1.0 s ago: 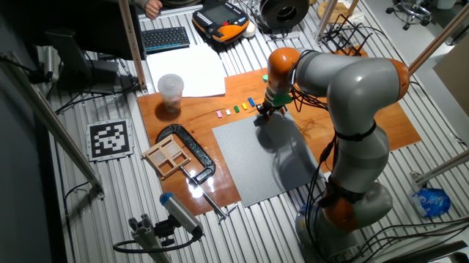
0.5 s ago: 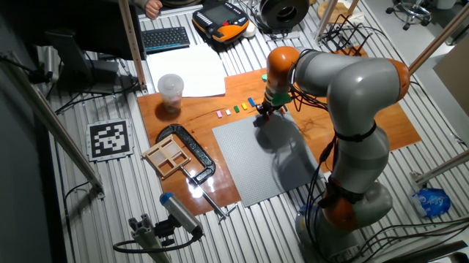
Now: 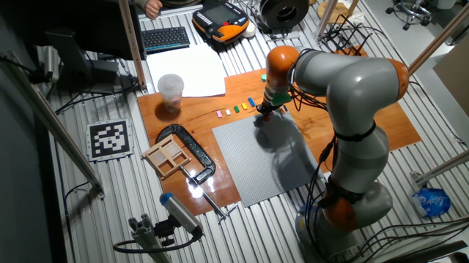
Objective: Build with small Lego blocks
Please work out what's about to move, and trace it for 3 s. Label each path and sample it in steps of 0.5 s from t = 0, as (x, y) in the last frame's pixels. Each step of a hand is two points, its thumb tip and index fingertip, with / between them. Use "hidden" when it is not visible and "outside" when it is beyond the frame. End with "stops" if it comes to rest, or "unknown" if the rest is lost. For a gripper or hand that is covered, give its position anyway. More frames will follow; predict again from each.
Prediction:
human hand: (160, 7)/(157, 10) (160, 7)/(157, 10) (160, 7)/(157, 10) (160, 7)/(157, 10) (161, 8)/(157, 11) (163, 12)/(159, 17) (169, 21)/(162, 28)

